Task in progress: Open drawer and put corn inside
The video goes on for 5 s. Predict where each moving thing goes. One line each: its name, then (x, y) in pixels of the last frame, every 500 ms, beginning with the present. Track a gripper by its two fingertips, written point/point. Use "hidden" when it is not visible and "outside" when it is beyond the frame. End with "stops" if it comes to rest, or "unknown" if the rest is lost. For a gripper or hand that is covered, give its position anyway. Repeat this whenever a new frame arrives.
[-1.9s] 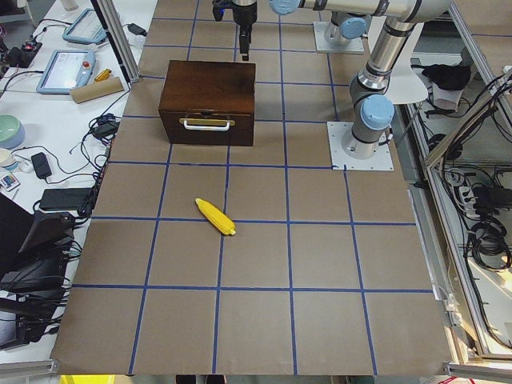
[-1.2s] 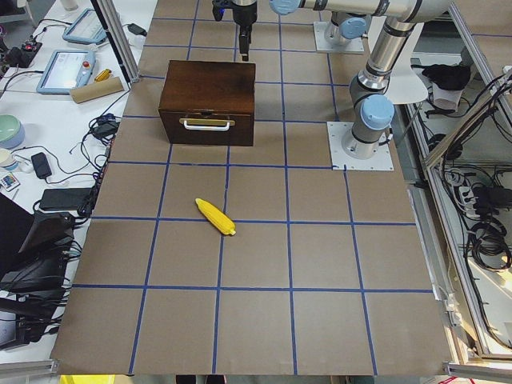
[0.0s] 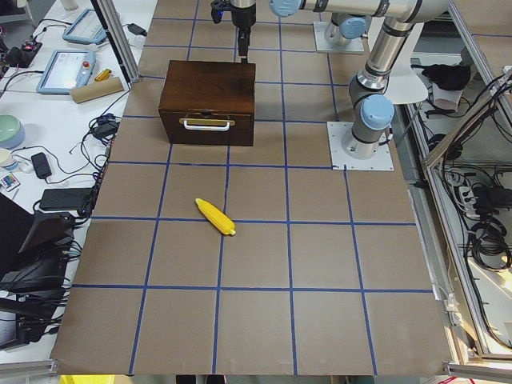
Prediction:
robot's left gripper: (245, 64)/(247, 48) (241, 91)/(241, 73) (233, 123)/(235, 103) (221, 147)/(223, 126) (212, 165)/(214, 145) (208, 156)/(210, 134) (208, 148)/(209, 126) (207, 147)/(209, 125) (208, 149)/(209, 127) stops

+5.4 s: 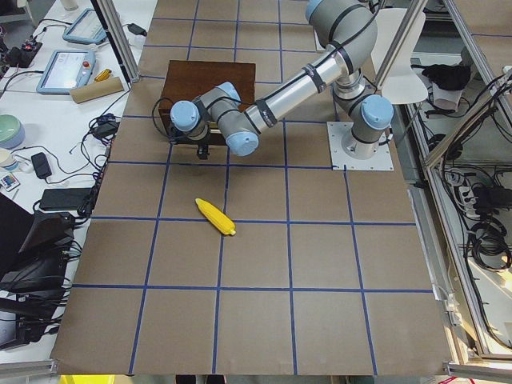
wooden drawer with white handle: (207, 114) (207, 119) (206, 125) (206, 129) (206, 133) stops
robot's left gripper: (208, 153)/(209, 131) (208, 161)/(208, 139) (210, 170)/(209, 147) (211, 178)/(211, 154) (212, 183)/(211, 159) (211, 182)/(211, 159) (208, 180)/(209, 156) (208, 187)/(210, 163) (205, 203)/(210, 180) (204, 217)/(209, 195) (210, 225)/(214, 203)

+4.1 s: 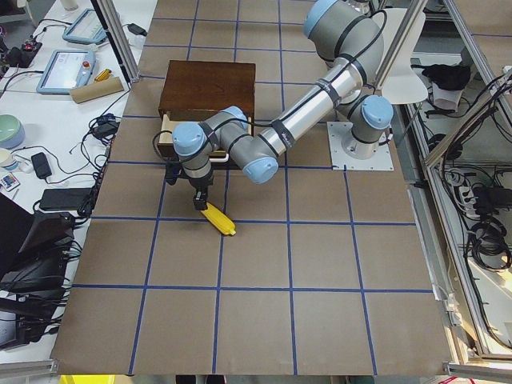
yellow corn cob: (216, 217) (216, 217) (217, 217) (217, 217) (217, 218) (216, 217) (214, 217) (213, 215) (212, 204) (210, 192) (207, 162)
robot's left gripper: (205, 208)/(210, 185) (206, 220)/(210, 198) (211, 227)/(215, 205) (215, 230)/(218, 209) (215, 231)/(218, 209) (216, 227)/(217, 216) (216, 226)/(217, 217) (216, 223)/(217, 219) (213, 218)/(213, 217) (213, 201)/(214, 199) (214, 168)/(214, 167)

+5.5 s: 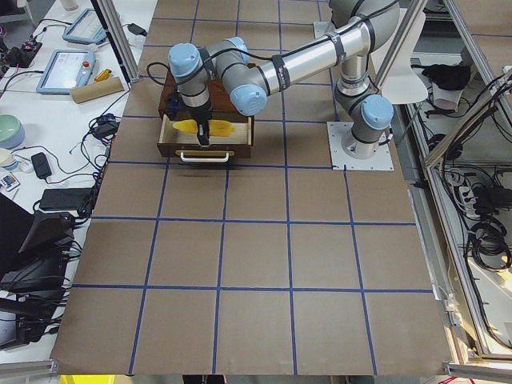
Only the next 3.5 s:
yellow corn cob: (204, 127) (205, 123) (206, 119) (206, 123) (204, 136) (203, 142) stops
robot's left gripper: (209, 137)/(209, 136) (210, 124)/(210, 123) (210, 126)/(210, 122) (208, 132)/(210, 113) (210, 126)/(211, 106) (219, 96)/(218, 77) (232, 66)/(232, 48) (244, 62)/(244, 46)

